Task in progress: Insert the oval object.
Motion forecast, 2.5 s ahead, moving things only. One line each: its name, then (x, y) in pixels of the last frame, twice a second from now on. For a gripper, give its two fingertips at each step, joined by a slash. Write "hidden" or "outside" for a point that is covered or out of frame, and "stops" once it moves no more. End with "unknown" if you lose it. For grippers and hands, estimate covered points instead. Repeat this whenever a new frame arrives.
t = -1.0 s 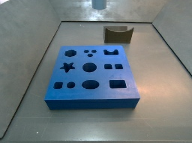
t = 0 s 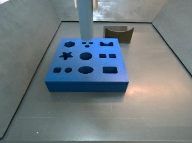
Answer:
light blue oval peg: (86, 19) (83, 39) (82, 43) (84, 46) (85, 50) (87, 53)
robot gripper: (76, 8)/(95, 9) (77, 34)/(92, 39) (76, 41)/(89, 45) (80, 44)/(89, 49) (83, 47)/(88, 54) (86, 50)/(88, 58)

